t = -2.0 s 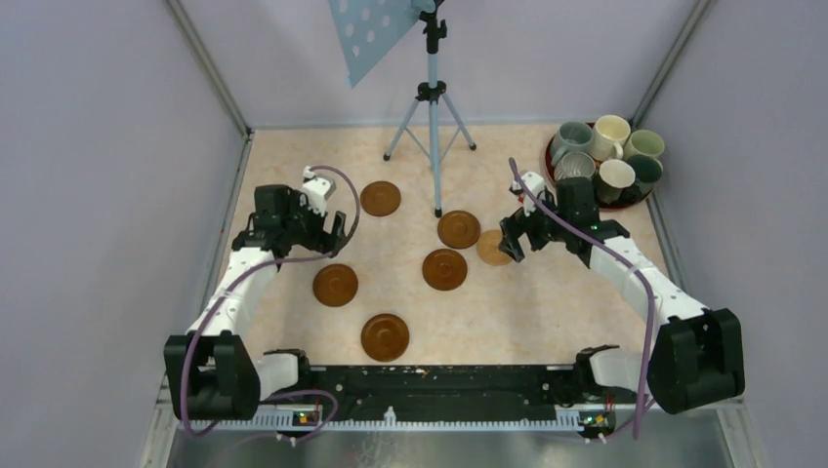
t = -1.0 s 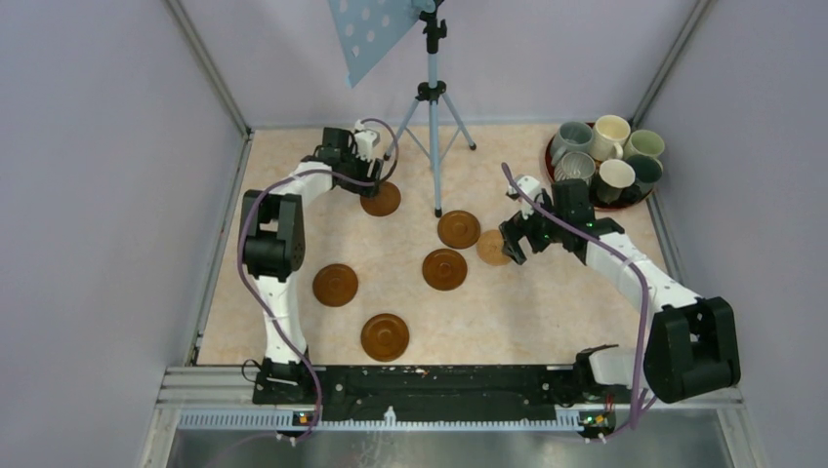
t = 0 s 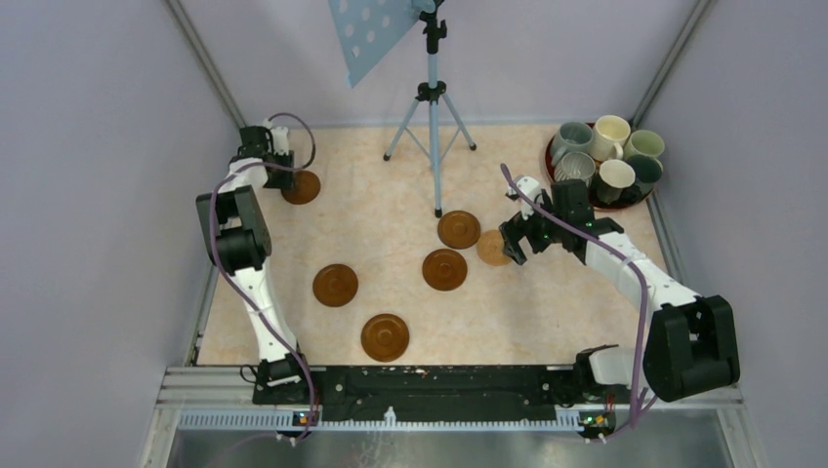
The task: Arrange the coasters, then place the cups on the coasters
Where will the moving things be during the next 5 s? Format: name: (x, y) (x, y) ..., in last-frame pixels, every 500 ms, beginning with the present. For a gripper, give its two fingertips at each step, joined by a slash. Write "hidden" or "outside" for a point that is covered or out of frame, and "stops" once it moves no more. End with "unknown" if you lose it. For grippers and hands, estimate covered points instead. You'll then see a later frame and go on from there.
dark brown wooden coaster: (335, 284) (335, 284) (335, 284) (335, 285) (337, 283) (341, 266) (356, 213) (365, 190) stops
robot's left gripper: (284, 186)/(295, 186) (270, 172)/(296, 173) (294, 222)/(319, 237) (306, 257)/(325, 275) (324, 270)/(338, 289) (332, 250)/(342, 260) (344, 200)/(354, 205) (349, 180)/(360, 184) (343, 177)/(363, 183) (339, 157)/(364, 172) (352, 249)/(366, 276)

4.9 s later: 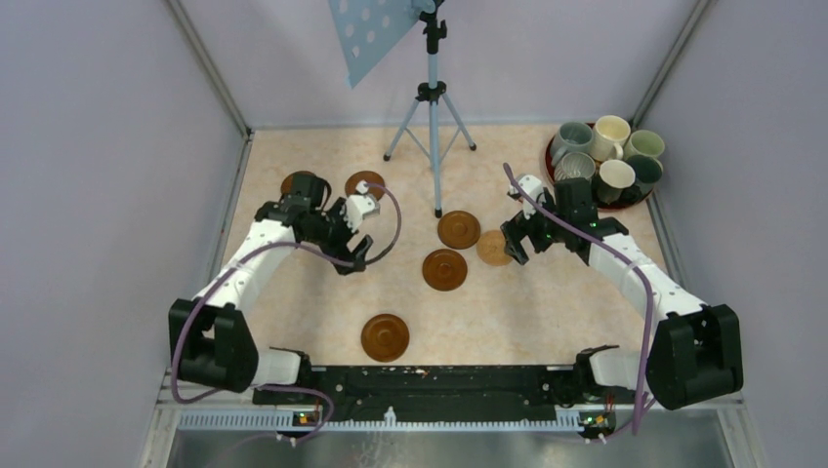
dark brown wooden coaster: (384, 337) (384, 337) (384, 337) (379, 324) (324, 274) (293, 249) stops
robot's left gripper: (349, 241)/(365, 267) (368, 288)/(375, 320) (385, 305)/(388, 337) (374, 299)/(380, 317) (310, 261)/(322, 269) (277, 240)/(290, 244) (274, 234)/(289, 238) (269, 200)/(294, 209) (378, 218)/(393, 247) (428, 247)/(437, 278) (440, 240)/(449, 265)
robot's right gripper: (505, 249)/(531, 225) (505, 249)/(531, 225) (506, 249)/(531, 225) (506, 250)/(531, 225) (506, 245)/(532, 222) (507, 234)/(536, 211) stops

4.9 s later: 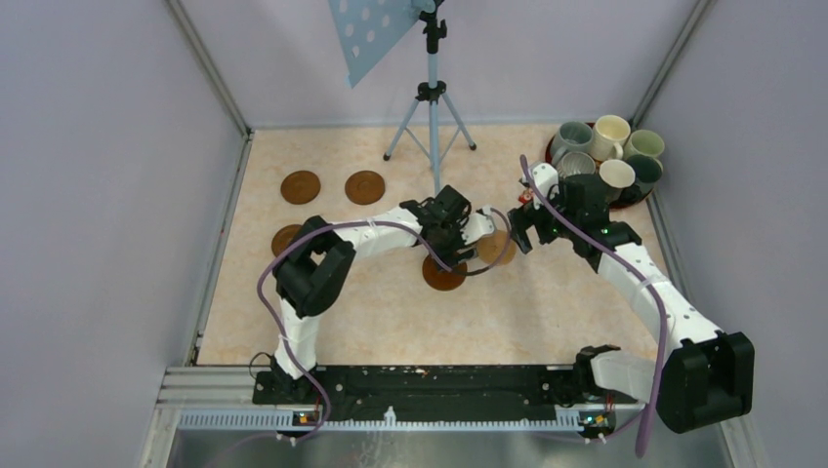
dark brown wooden coaster: (444, 269) (405, 257) (362, 242) stops
dark brown wooden coaster: (458, 229) (458, 229) (458, 229) (458, 229) (458, 229) (458, 229) (458, 229) (459, 231) (454, 244) (399, 270) (343, 292)
robot's left gripper: (440, 240)/(450, 267) (402, 236)/(411, 250) (346, 226)/(359, 236) (342, 224)/(357, 236) (353, 205)/(372, 222) (426, 200)/(440, 225) (459, 187)/(471, 211) (459, 204)/(469, 226) (460, 228)/(466, 244) (416, 279)/(419, 292) (331, 276)/(339, 287)
robot's right gripper: (511, 234)/(542, 212) (512, 234)/(543, 211) (512, 234)/(543, 211) (512, 234)/(543, 211) (512, 234)/(543, 211) (519, 229)/(552, 208) (539, 221)/(576, 205) stops

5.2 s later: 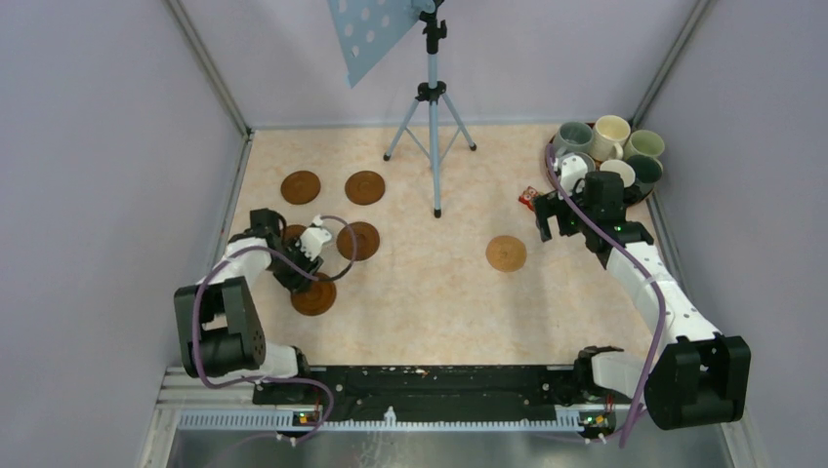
dark brown wooden coaster: (313, 293) (287, 299) (285, 300) (285, 300) hidden (285, 300) stops
light tan coaster: (506, 253) (506, 253) (506, 253) (506, 253) (506, 253) (506, 253) (490, 266) (444, 301) (379, 300) (351, 300) (349, 300)
robot's left gripper: (300, 280)/(309, 290) (274, 285)/(283, 294) (265, 284)/(280, 298) (306, 205)/(323, 229) (441, 207)/(452, 232) (498, 218)/(509, 242) (495, 241)/(502, 258) (439, 285)/(443, 301) (364, 284)/(372, 299) (335, 285)/(346, 300) (339, 243)/(357, 266)
robot's right gripper: (538, 221)/(575, 207) (539, 222)/(575, 207) (538, 222)/(575, 207) (537, 223)/(574, 207) (545, 219)/(582, 208) (564, 207)/(602, 201) (562, 208)/(599, 202) (558, 210)/(594, 204) (553, 214)/(587, 206) (552, 215)/(585, 206) (547, 220)/(577, 208)

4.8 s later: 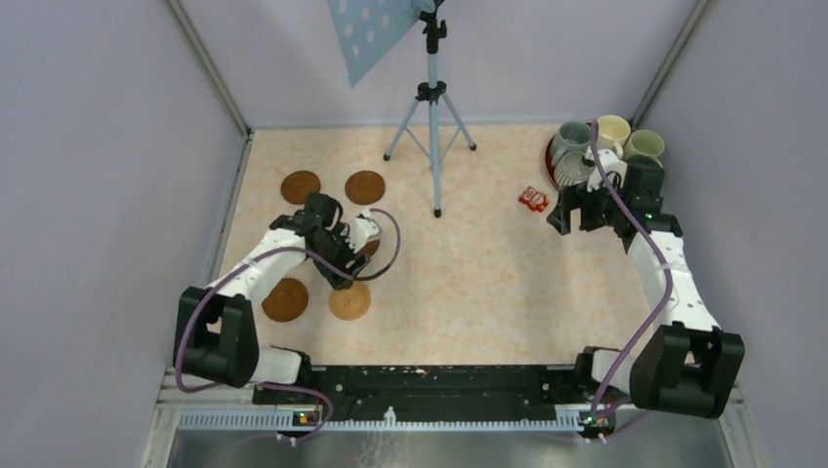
round dark red tray: (599, 165) (599, 165) (599, 165) (600, 163) (600, 163) (600, 163) (600, 163) (600, 164) (595, 174) (578, 198) (550, 224)
grey-blue mug: (573, 140) (573, 140) (573, 140) (574, 137) (574, 136) (574, 136) (574, 136) (574, 136) (570, 145) (553, 168) (525, 192)
cream mug: (609, 136) (609, 136) (609, 136) (611, 134) (612, 133) (612, 133) (612, 133) (611, 134) (607, 143) (593, 166) (567, 190)
light green mug: (644, 147) (644, 147) (644, 147) (646, 146) (646, 145) (646, 145) (646, 145) (645, 146) (640, 158) (625, 184) (598, 209)
dark green mug: (642, 175) (642, 175) (642, 175) (643, 173) (643, 172) (643, 172) (643, 172) (642, 173) (635, 185) (618, 211) (592, 237)
black mug with white interior: (613, 180) (613, 180) (613, 180) (613, 178) (613, 177) (613, 177) (613, 177) (613, 179) (606, 189) (587, 212) (558, 235)
ribbed grey mug: (574, 169) (574, 169) (574, 169) (574, 167) (574, 166) (574, 165) (574, 165) (574, 166) (568, 175) (548, 198) (516, 223)
small red and white packet: (533, 199) (533, 199) (533, 199) (533, 199) (533, 199) (533, 199) (533, 199) (533, 199) (531, 201) (513, 210) (483, 219)
robot's left gripper: (336, 266)/(350, 286) (347, 238)/(369, 262) (352, 241)/(373, 264) (350, 240)/(372, 263) (350, 240)/(372, 264) (350, 241)/(372, 264) (350, 242)/(372, 265) (349, 242)/(371, 265) (347, 241)/(370, 264) (345, 241)/(369, 263) (339, 234)/(366, 252)
robot's right gripper: (548, 218)/(580, 208) (558, 209)/(583, 198) (567, 208)/(580, 200) (569, 214)/(580, 206) (572, 211)/(582, 202) (576, 205)/(586, 195) (577, 204)/(587, 195) (577, 205)/(581, 201) (568, 213)/(570, 211) (554, 241)/(554, 240) (524, 267)/(525, 265)

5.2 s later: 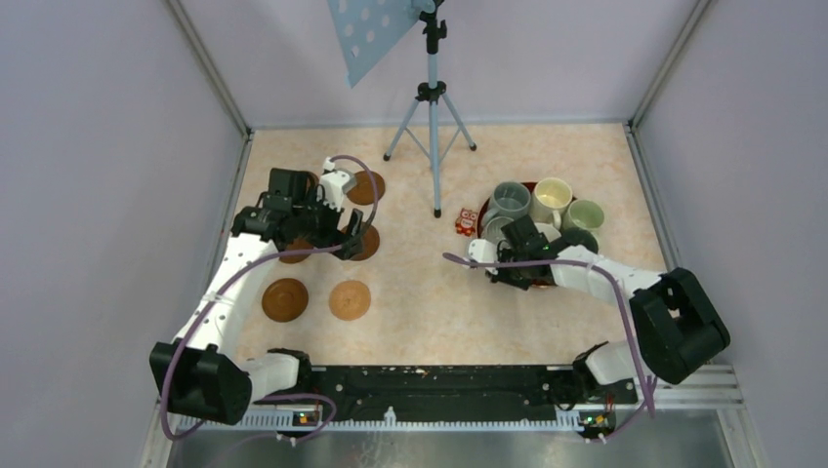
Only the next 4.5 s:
round dark red tray: (534, 235) (517, 251) (506, 264) stops
grey-blue mug: (508, 202) (491, 218) (480, 230) stops
cream mug: (551, 200) (533, 215) (523, 227) stops
light green mug: (582, 219) (565, 235) (555, 248) (554, 249) hidden (554, 251) stops
dark green mug: (577, 247) (563, 260) hidden (545, 281) stops
black mug with white interior: (542, 244) (523, 260) (510, 273) (514, 298) (513, 296) (509, 286) stops
ribbed grey mug: (499, 234) (481, 252) (470, 265) stops
robot's left gripper: (334, 233)/(363, 248) (332, 228)/(361, 241) (336, 229)/(364, 241) (341, 225)/(368, 239) (394, 244)/(411, 270) (431, 258)/(455, 286) (434, 275)/(462, 299) (442, 276)/(470, 299) (432, 272)/(455, 291) (441, 280)/(452, 292)
robot's right gripper: (508, 282)/(509, 279) (488, 308)/(488, 302) (479, 327)/(478, 310) (464, 317)/(462, 294) (500, 255)/(511, 232) (536, 227)/(557, 214) stops

